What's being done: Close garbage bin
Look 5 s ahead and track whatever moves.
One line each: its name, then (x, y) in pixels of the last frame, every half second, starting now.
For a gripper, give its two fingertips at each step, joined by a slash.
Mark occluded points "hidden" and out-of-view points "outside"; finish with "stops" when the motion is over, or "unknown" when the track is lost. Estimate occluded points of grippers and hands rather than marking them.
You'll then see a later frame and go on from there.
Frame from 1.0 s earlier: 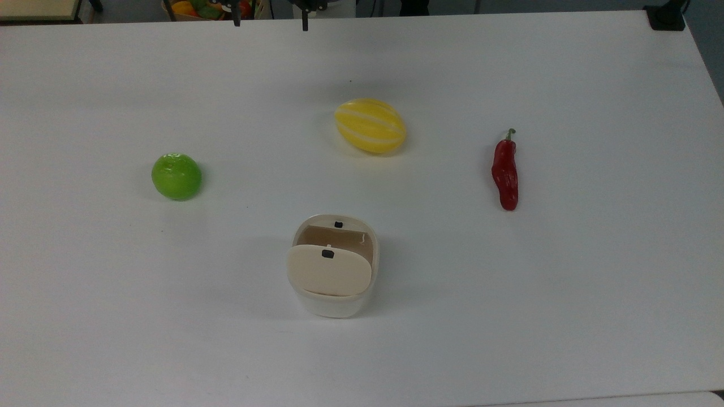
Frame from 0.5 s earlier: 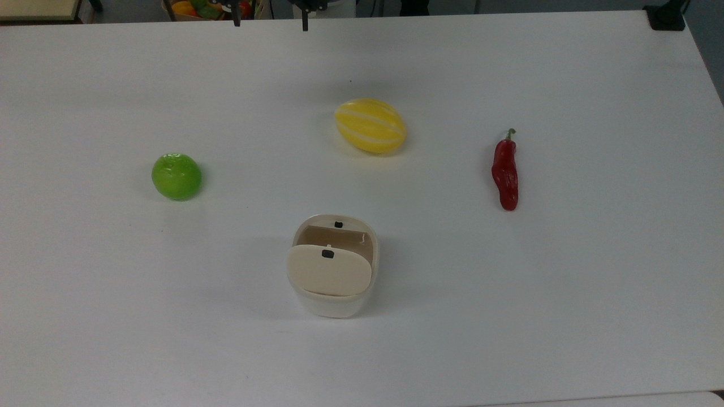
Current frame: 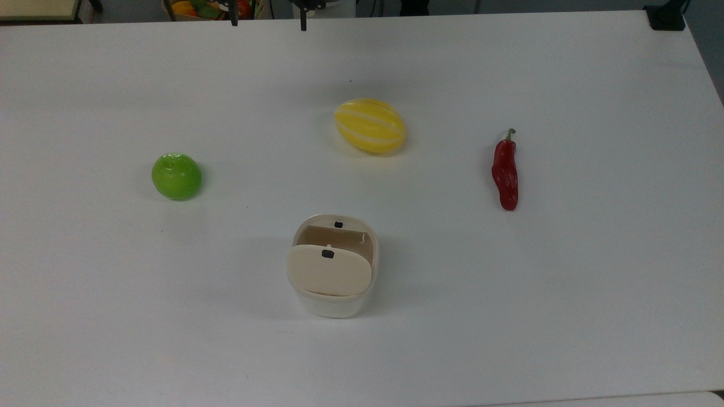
gripper: (240, 24)/(302, 28) (232, 22)/(294, 27) (244, 28)/(286, 31) (267, 35)/(268, 35) (269, 72)/(270, 72) (270, 159)/(270, 159) (288, 227)/(289, 227) (306, 255)/(307, 255) (327, 265)/(328, 265) stops

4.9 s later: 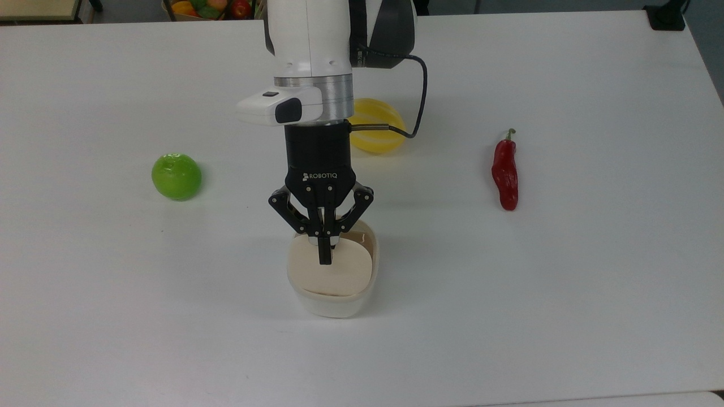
gripper: (326, 263)/(327, 263) (327, 248)/(327, 248) (332, 241)/(332, 241) (349, 239)/(350, 239) (350, 239)/(351, 239) (348, 239)/(349, 239) (348, 239)/(349, 239) (348, 239)/(349, 239) (347, 221)/(347, 221) (326, 148)/(327, 148) (293, 64)/(294, 64)

